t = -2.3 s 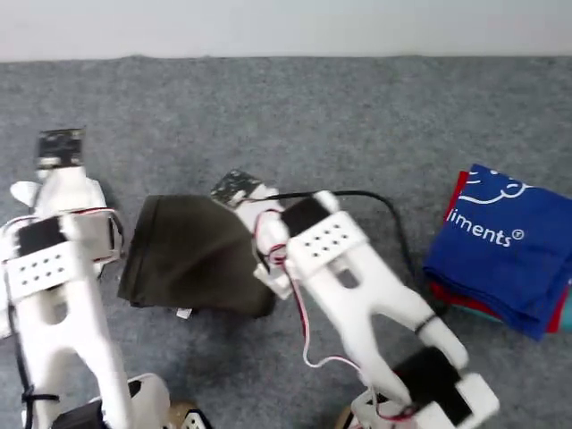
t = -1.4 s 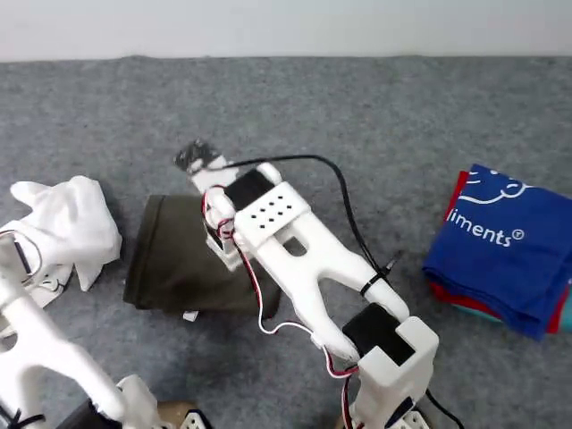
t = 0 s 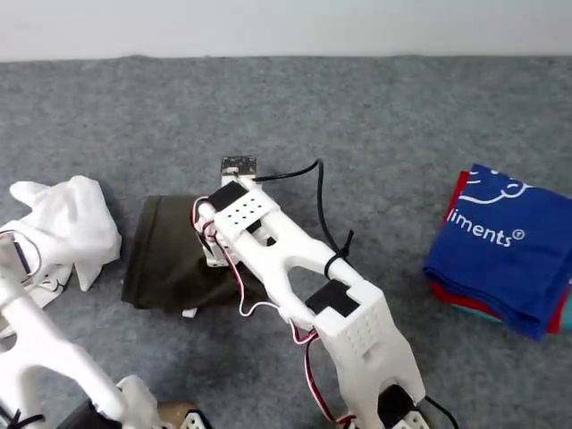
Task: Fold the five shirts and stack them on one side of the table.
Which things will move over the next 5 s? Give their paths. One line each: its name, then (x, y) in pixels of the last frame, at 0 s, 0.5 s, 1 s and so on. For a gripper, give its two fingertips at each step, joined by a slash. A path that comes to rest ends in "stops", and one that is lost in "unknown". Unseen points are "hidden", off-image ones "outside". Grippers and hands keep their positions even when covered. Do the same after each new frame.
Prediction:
dark olive folded shirt: (201, 253) (247, 264) (317, 246) (333, 238) (333, 235) (335, 234) (337, 233) (354, 229) (395, 222) (436, 215) (472, 214)
right gripper: (223, 266)/(236, 263) (279, 262)/(286, 257) (353, 225)/(357, 217) (354, 206)/(373, 193) (340, 196)/(372, 181) (340, 200)/(364, 192) (340, 205)/(355, 203) (356, 205)/(367, 207) (398, 199)/(408, 201) (440, 193)/(449, 195) (483, 193)/(492, 195)

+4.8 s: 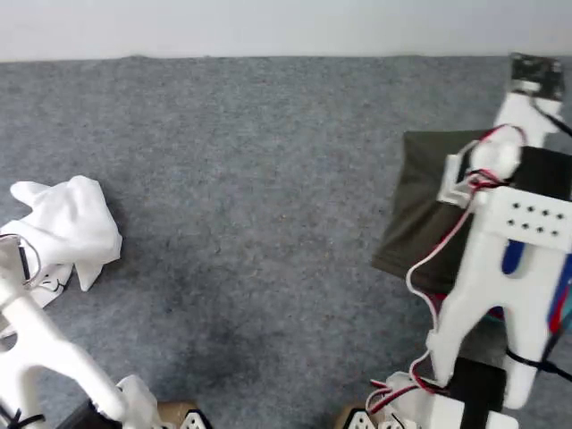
dark olive folded shirt: (460, 210) (489, 220) (499, 236) (504, 238) (497, 239) (500, 240) stops
left gripper: (12, 290)/(3, 293) (12, 290)/(3, 293) (12, 290)/(3, 293) (12, 290)/(3, 293) (12, 290)/(3, 293) (12, 290)/(3, 294) (13, 290)/(4, 294) (14, 291)/(4, 295) (55, 275)/(36, 277) (94, 270)/(51, 263) (98, 257)/(63, 251)
right gripper: (465, 189)/(474, 191) (511, 198)/(520, 201) (533, 220)/(542, 223) (518, 219)/(538, 223) (460, 258)/(481, 259) (489, 257)/(508, 261) (540, 246)/(556, 255) (531, 232)/(554, 240) (465, 231)/(492, 231) (452, 241)/(477, 239) (449, 245)/(473, 244)

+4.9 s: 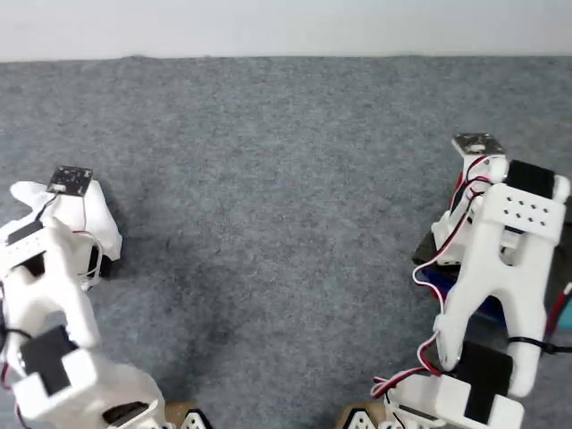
white printed shirt: (55, 243) (55, 241) (95, 235) (135, 229) (152, 237) (163, 249) (172, 258) (174, 262) (174, 262) (174, 262) (189, 235)
left gripper: (100, 259)/(59, 252) (88, 248)/(80, 246) (126, 242)/(119, 238) (164, 235)/(157, 230) (136, 233)/(128, 228) (91, 231)/(83, 227) (67, 238)/(58, 235) (71, 250)/(62, 247) (72, 251)/(63, 248) (73, 251)/(64, 248) (65, 216)/(56, 214)
right gripper: (450, 245)/(474, 243) (449, 248)/(472, 246) (449, 248)/(472, 246) (449, 248)/(472, 247) (416, 257)/(437, 248) (376, 267)/(394, 249) (331, 266)/(349, 243) (292, 258)/(308, 234) (277, 259)/(285, 241) (276, 253)/(280, 247) (303, 201)/(308, 195)

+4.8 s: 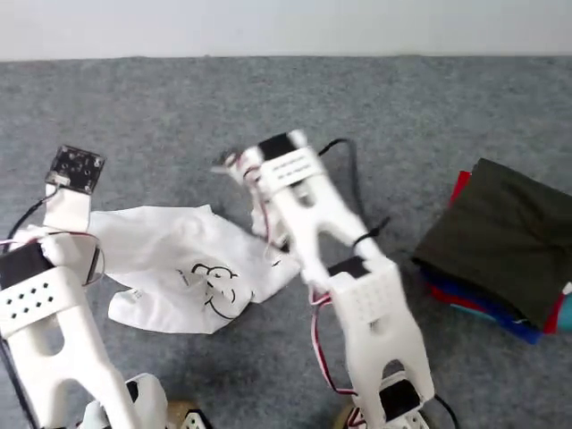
white printed shirt: (174, 261) (210, 197) (218, 193) (226, 190) (234, 195) (243, 203) (243, 183) (232, 261) (219, 248) (228, 236) (238, 224)
left gripper: (74, 250)/(65, 248) (52, 165)/(43, 164) (28, 151)/(23, 152) (5, 137)/(4, 141) outside outside outside outside (4, 97)/(0, 100) (51, 97)/(45, 100) (97, 97)/(91, 100)
right gripper: (279, 250)/(283, 244) (340, 127)/(346, 121) (389, 97)/(397, 93) (439, 67)/(449, 65) (471, 52)/(483, 47) (500, 40)/(513, 31) (494, 43)/(508, 32) (485, 159)/(499, 148) (420, 177)/(429, 170) (397, 140)/(405, 133) (374, 102)/(381, 97)

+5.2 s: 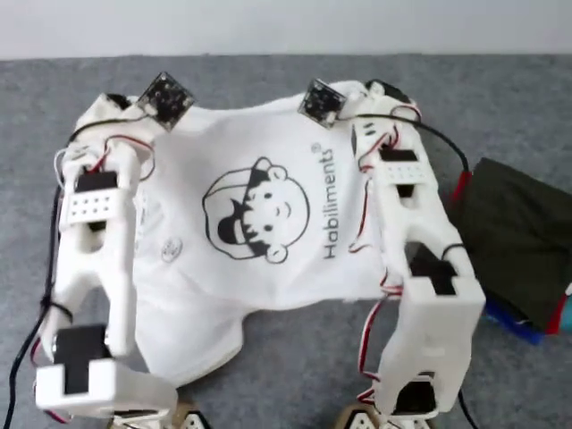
white printed shirt: (241, 219) (241, 214) (241, 234) (241, 254) (243, 265) stops
left gripper: (116, 97)/(109, 100) (122, 105)/(115, 110) (140, 200)/(134, 203) (158, 295)/(153, 295) (167, 345)/(162, 343) (172, 357)/(156, 329) (163, 293)/(147, 277) (164, 269)/(144, 256) (144, 251)/(120, 241) (90, 243)/(66, 236) outside
right gripper: (365, 88)/(372, 82) (364, 85)/(371, 80) (378, 149)/(384, 144) (391, 214)/(397, 209) (398, 246)/(403, 240) (400, 253)/(406, 234) (399, 241)/(408, 222) (380, 218)/(399, 200) (360, 206)/(384, 190) (338, 212)/(362, 195) (299, 248)/(318, 227)

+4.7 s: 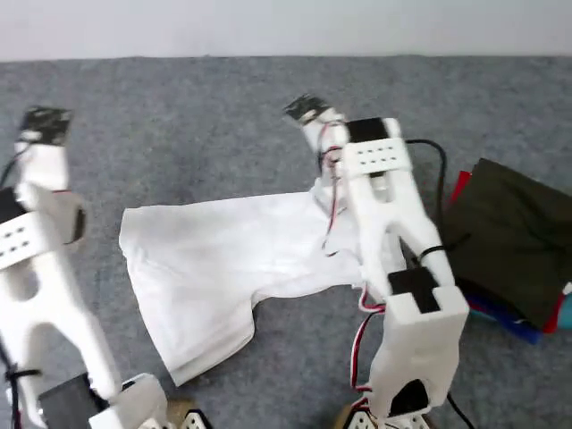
white printed shirt: (243, 265) (243, 265) (243, 265) (243, 265) (244, 265) (247, 261) (254, 251) (255, 251) (251, 255) (254, 251) (257, 247)
left gripper: (68, 240)/(45, 234) outside outside outside outside outside outside outside (0, 260)/(0, 268) (2, 258)/(0, 266) (3, 254)/(0, 263)
right gripper: (329, 214)/(353, 197) (279, 270)/(294, 248) (229, 325)/(236, 299) (179, 380)/(177, 350) (176, 370)/(174, 359) (175, 340)/(174, 332) (168, 294)/(168, 285) (163, 302)/(163, 281) (157, 327)/(156, 317) (160, 286)/(161, 278) (172, 258)/(175, 250)

